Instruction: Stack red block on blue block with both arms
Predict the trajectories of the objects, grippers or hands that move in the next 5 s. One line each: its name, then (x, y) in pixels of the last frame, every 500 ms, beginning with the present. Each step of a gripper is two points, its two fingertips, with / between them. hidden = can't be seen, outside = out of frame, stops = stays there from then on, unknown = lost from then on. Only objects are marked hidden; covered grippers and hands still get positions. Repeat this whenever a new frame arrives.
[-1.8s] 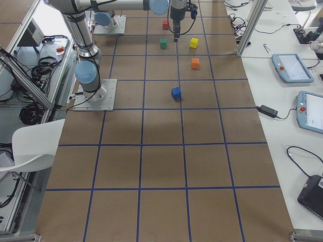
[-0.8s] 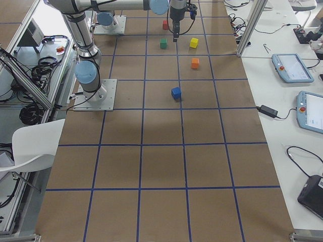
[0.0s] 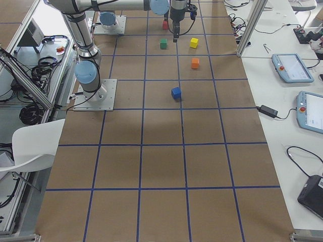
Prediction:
red block: (166, 25) (166, 25) (166, 25) (172, 27) (178, 30) (175, 44) (173, 54) (170, 60) stops
robot's left gripper: (165, 15)/(164, 21) (163, 20)/(162, 25) (165, 21)/(164, 24) (172, 19)/(172, 23) (176, 28)/(175, 31) (174, 42)/(174, 46) (170, 51)/(170, 55) (169, 52)/(169, 58) (171, 38)/(171, 45) (176, 13)/(176, 20) outside/(174, 2)
robot's right gripper: (174, 32)/(175, 42) (174, 32)/(175, 42) (174, 32)/(175, 42) (174, 32)/(175, 42) (174, 32)/(175, 42) (174, 32)/(175, 42) (174, 32)/(175, 42) (174, 32)/(175, 42) (174, 32)/(174, 42) (172, 38)/(172, 48) (170, 49)/(170, 58)

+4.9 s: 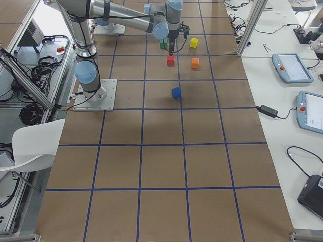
red block: (170, 60) (170, 60) (170, 61) (172, 64) (174, 68) (176, 74) (175, 84) (174, 86) stops
robot's left gripper: outside/(175, 4) outside outside stops
robot's right gripper: (170, 47)/(170, 56) (169, 53)/(169, 62) (170, 54)/(169, 63) (170, 57)/(170, 64) (175, 60)/(175, 65) (177, 73)/(178, 79) (175, 83)/(178, 89) stops

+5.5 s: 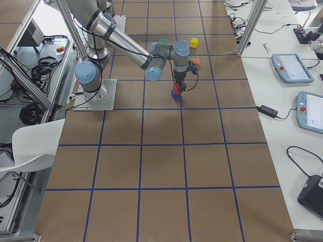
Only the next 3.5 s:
robot's right gripper: (177, 86)/(180, 92) (177, 86)/(180, 92) (177, 86)/(180, 91) (176, 86)/(180, 92) (178, 82)/(183, 91) (180, 58)/(185, 68) (175, 36)/(178, 46) (177, 32)/(178, 42)

